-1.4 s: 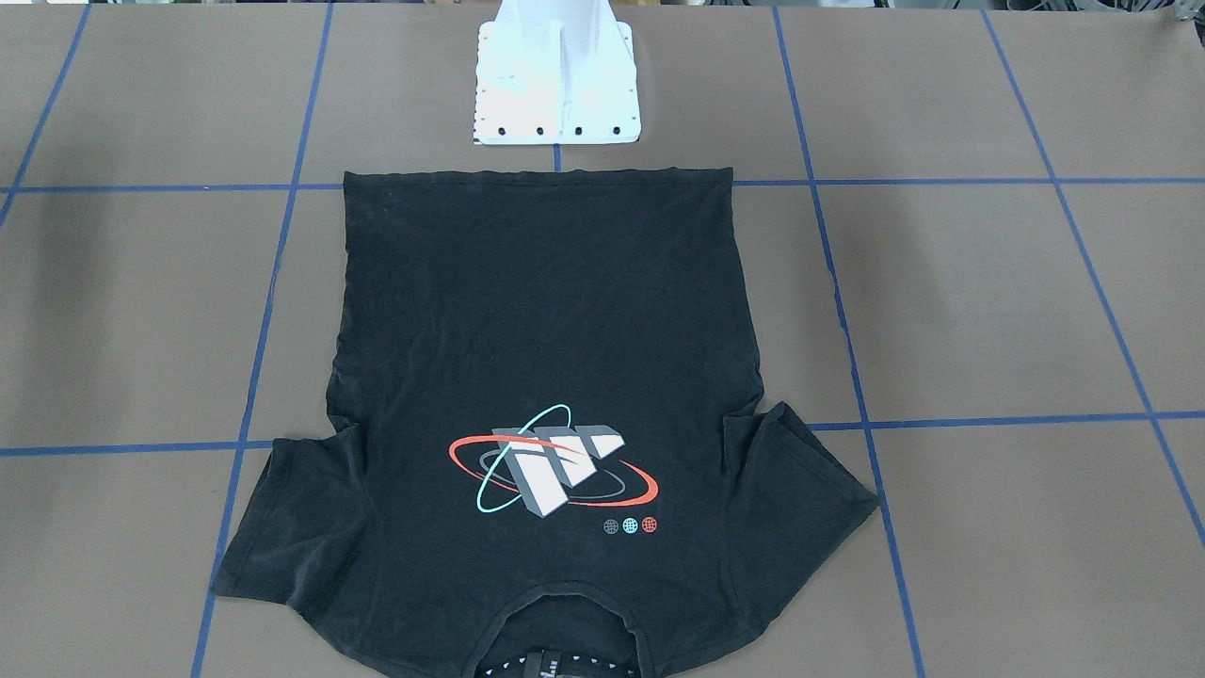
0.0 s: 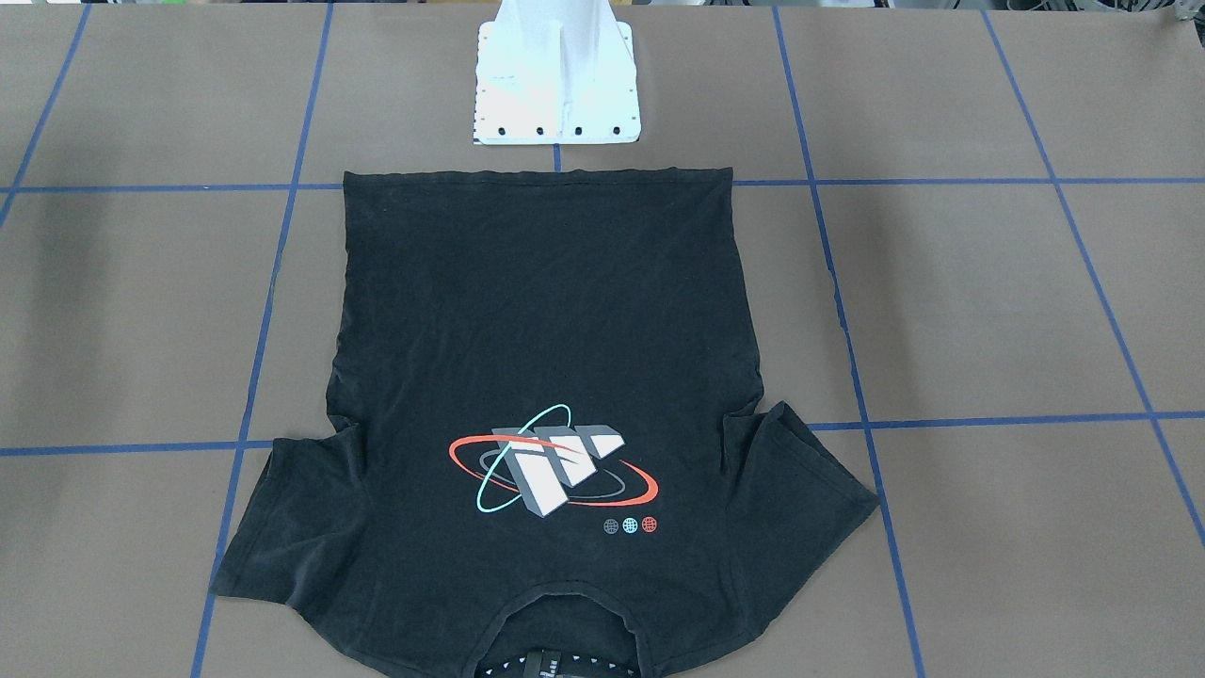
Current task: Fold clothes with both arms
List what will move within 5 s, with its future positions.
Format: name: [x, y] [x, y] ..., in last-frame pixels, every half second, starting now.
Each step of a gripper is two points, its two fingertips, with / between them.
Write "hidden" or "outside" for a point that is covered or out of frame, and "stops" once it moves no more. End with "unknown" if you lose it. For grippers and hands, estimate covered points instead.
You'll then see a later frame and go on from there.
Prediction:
robot's right gripper: outside [1, 368]/outside [131, 484]/[54, 493] [198, 572]/[134, 578] [233, 596]/[190, 601] [242, 594]/[201, 600] [236, 594]/[201, 598] [232, 594]/[200, 598] [233, 593]/[202, 597] [231, 592]/[207, 595] [220, 592]/[220, 592]

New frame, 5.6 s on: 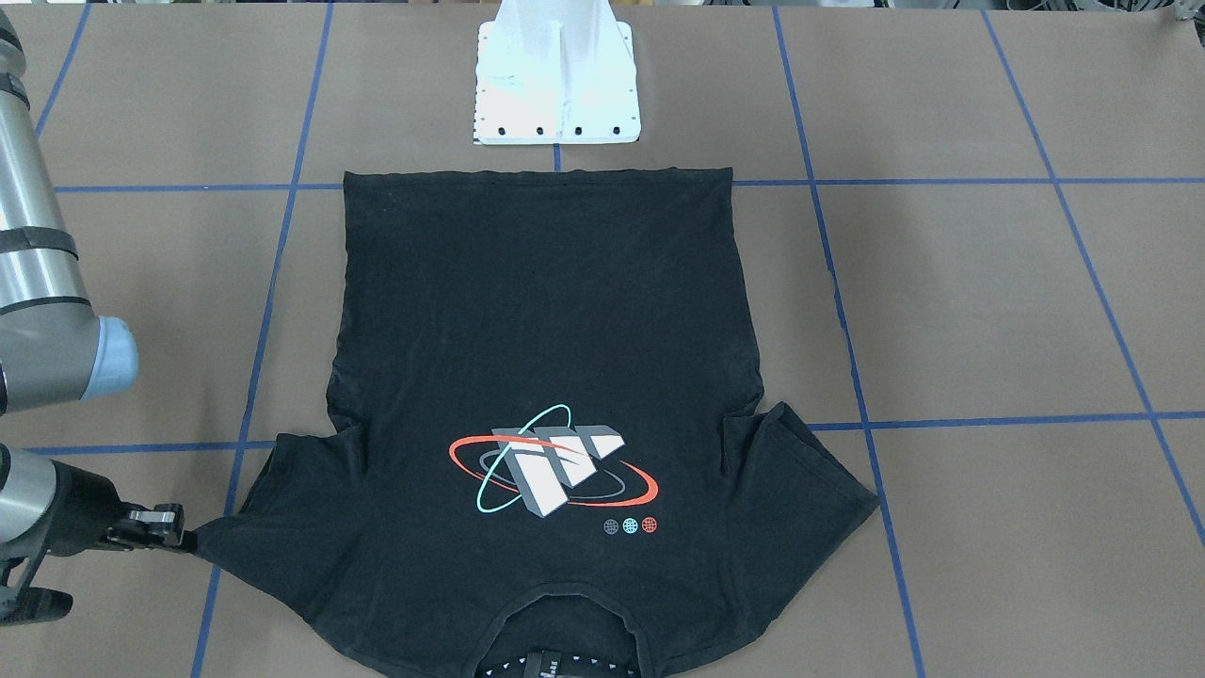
robot's left gripper: outside outside outside outside outside outside outside/[1178, 372] [1084, 491]/[1010, 463] [976, 521]/[909, 495] [936, 515]/[878, 501] [897, 505]/[858, 497]
robot's right gripper: [194, 547]/[194, 547] [200, 517]/[200, 517] [345, 504]/[345, 504] [464, 486]/[464, 486] [475, 489]/[471, 489] [492, 480]/[435, 476] [428, 410]/[365, 410] [382, 350]/[322, 355] [368, 333]/[308, 340] stops

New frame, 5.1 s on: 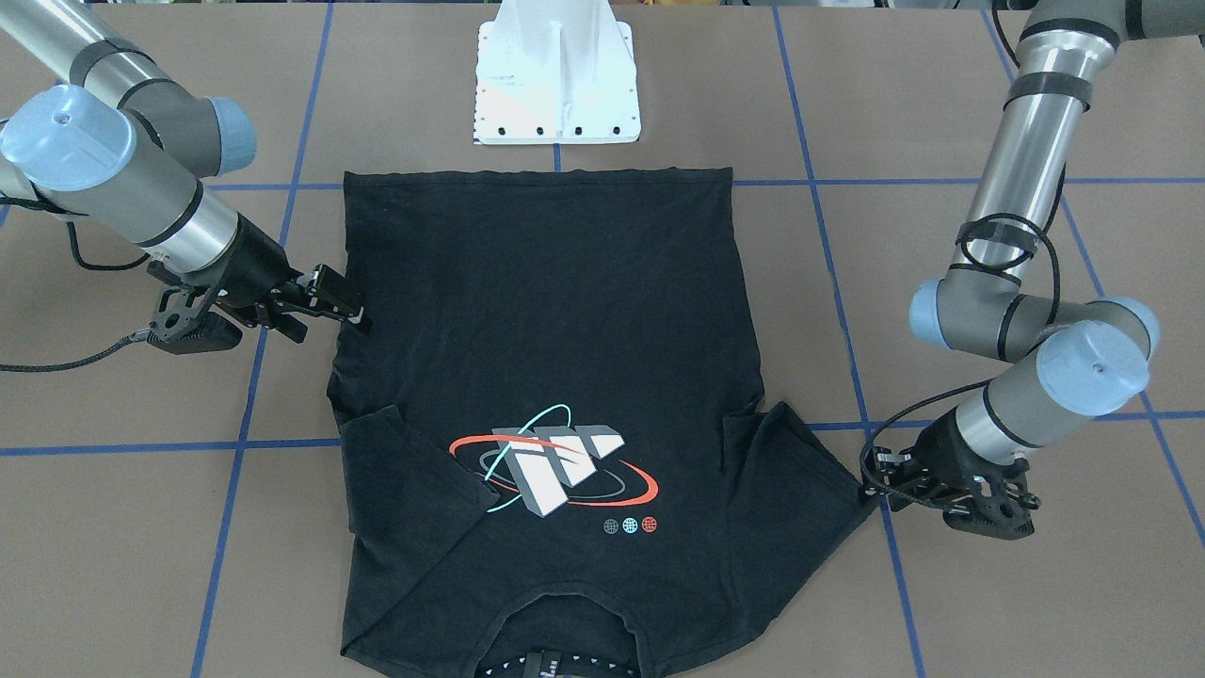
robot's left gripper: [893, 505]/[858, 497] [875, 502]/[868, 501] [864, 505]/[864, 505] [760, 503]/[760, 503] [692, 519]/[692, 519] [687, 505]/[645, 499] [712, 413]/[655, 402] [756, 300]/[705, 286] [757, 249]/[702, 237] stops
robot's right gripper: [368, 332]/[308, 338] [370, 331]/[310, 338] [374, 330]/[315, 337] [373, 331]/[314, 337] [377, 339]/[317, 344] [381, 340]/[322, 345] [406, 321]/[350, 319] [369, 244]/[322, 231] [370, 207]/[329, 188] [373, 177]/[334, 161] [368, 178]/[335, 165]

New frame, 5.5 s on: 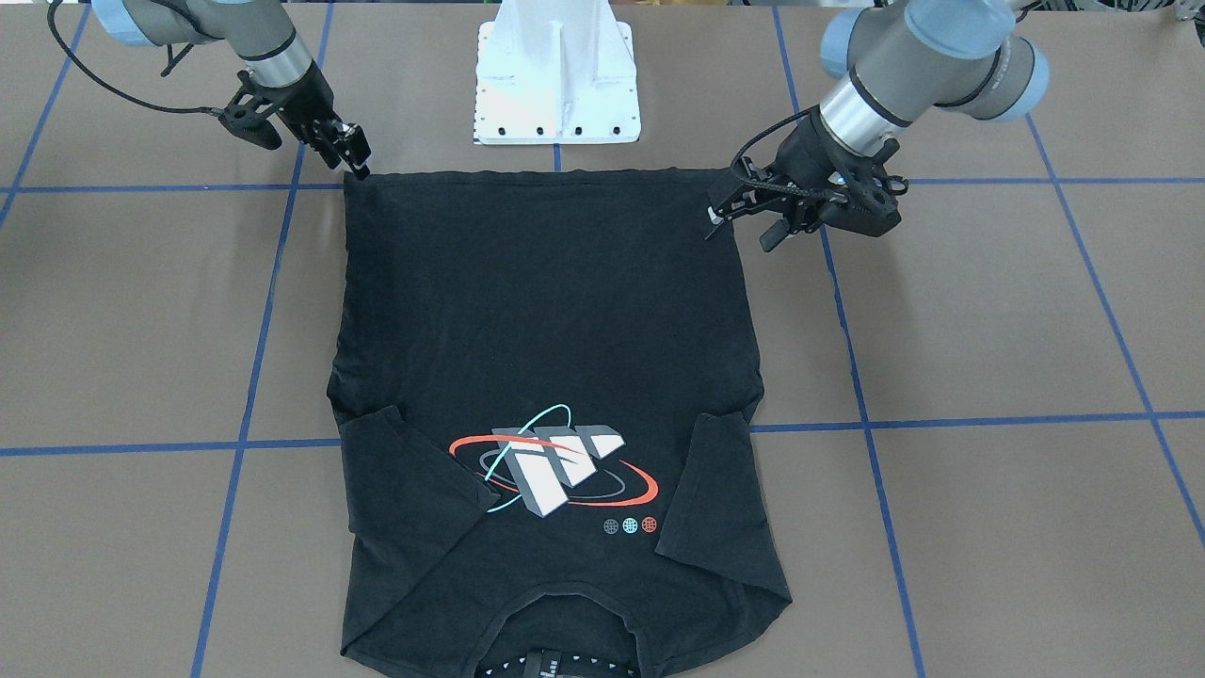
black printed T-shirt: [550, 428] [550, 428] [550, 428] [550, 428] [550, 428] [549, 427] [542, 416] [537, 407] stops
robot's left gripper: [760, 249]/[705, 238] [763, 250]/[708, 239] [768, 253]/[713, 243] [769, 255]/[714, 245] [764, 255]/[709, 245] [735, 203]/[683, 194] [746, 167]/[699, 163] [736, 170]/[700, 170] [721, 160]/[692, 161] [721, 161]/[695, 163] [714, 164]/[701, 165]
robot's right gripper: [366, 179]/[338, 168] [365, 179]/[342, 170] [363, 180]/[342, 171] [357, 178]/[349, 175] [354, 171]/[354, 171] [352, 161]/[351, 161] [337, 148]/[337, 148] [334, 137]/[334, 137] stops

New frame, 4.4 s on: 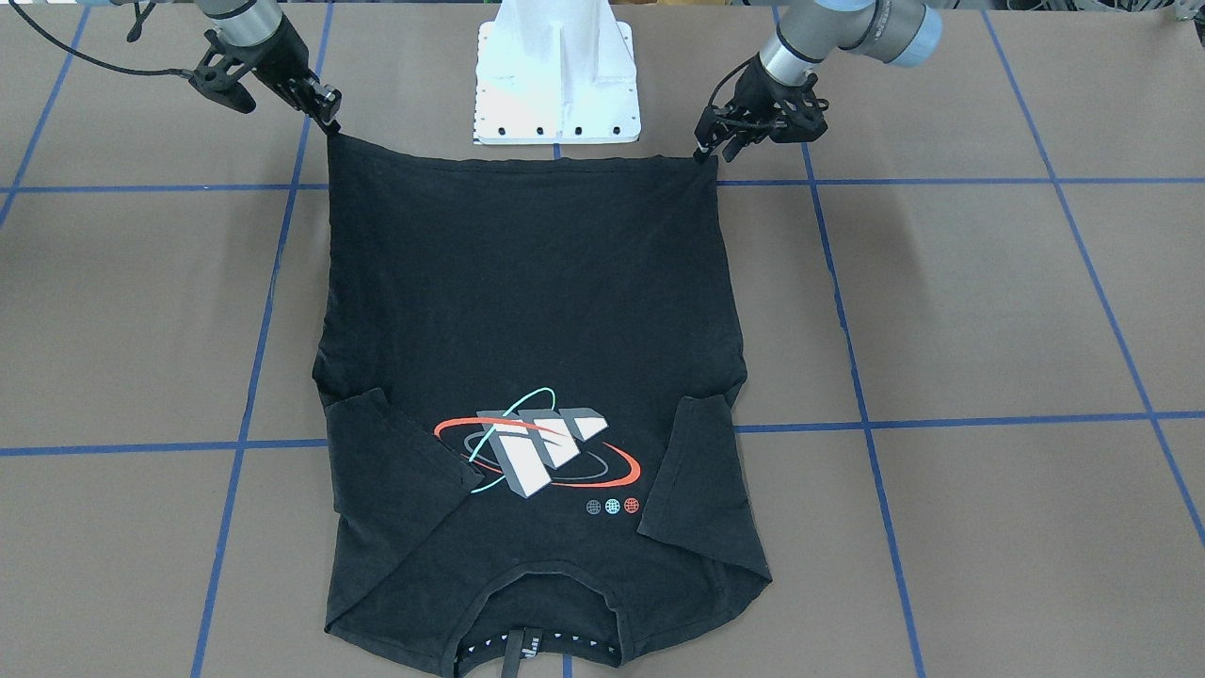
black printed T-shirt: [537, 407] [537, 407] [537, 407] [537, 410] [537, 413] [537, 422] [537, 444] [538, 466] [539, 482] stops
robot's left gripper: [722, 161]/[695, 162] [718, 163]/[698, 165] [707, 162]/[707, 162] [698, 133]/[697, 133] [702, 142]/[701, 142] [728, 215]/[728, 215] [766, 300]/[766, 300] [787, 362]/[787, 362] [799, 405]/[799, 405] [800, 458]/[800, 458] [807, 485]/[802, 487]
robot's right gripper: [336, 135]/[336, 134] [336, 134]/[336, 134] [336, 134]/[336, 134] [338, 121]/[338, 121] [349, 129]/[348, 129] [349, 185]/[349, 185] [310, 299]/[310, 298] [282, 397]/[282, 397] [280, 446]/[279, 445] [287, 496]/[287, 495] [296, 529]/[295, 528]

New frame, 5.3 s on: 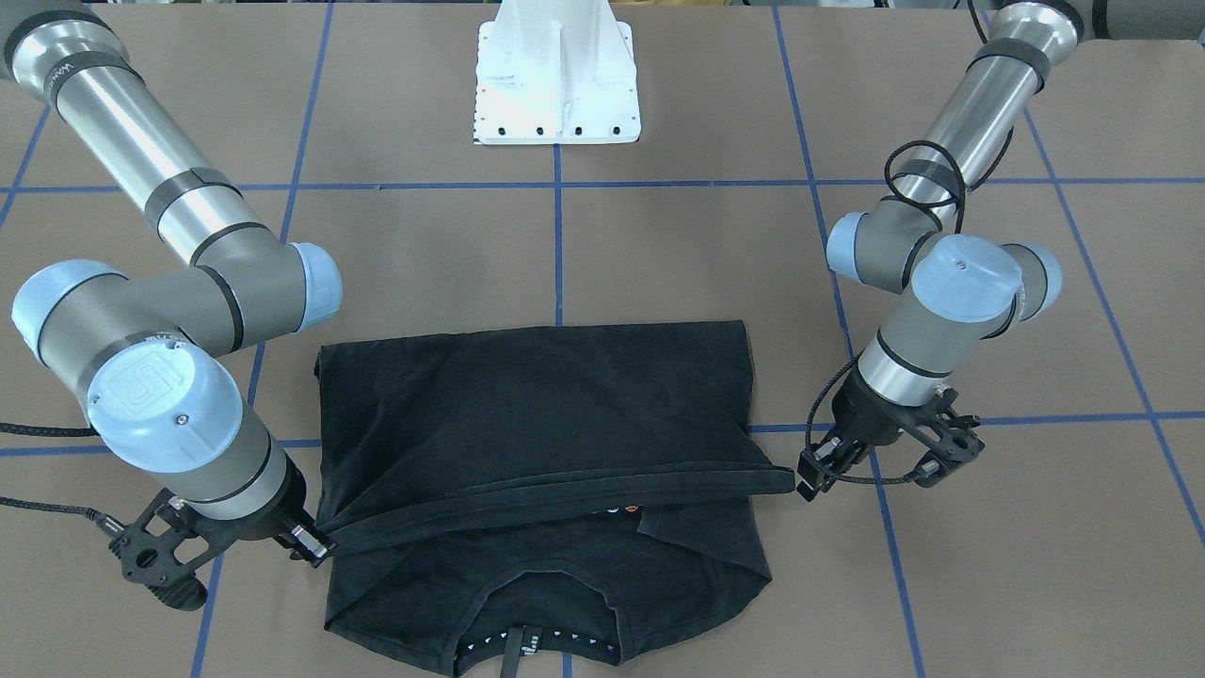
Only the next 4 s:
robot's right gripper: [314, 547]/[297, 532] [328, 486]/[299, 455] [351, 395]/[325, 368] [354, 379]/[327, 355] [354, 373]/[328, 350] [349, 356]/[322, 334] [357, 352]/[330, 330] [354, 355]/[329, 334] [349, 356]/[332, 342]

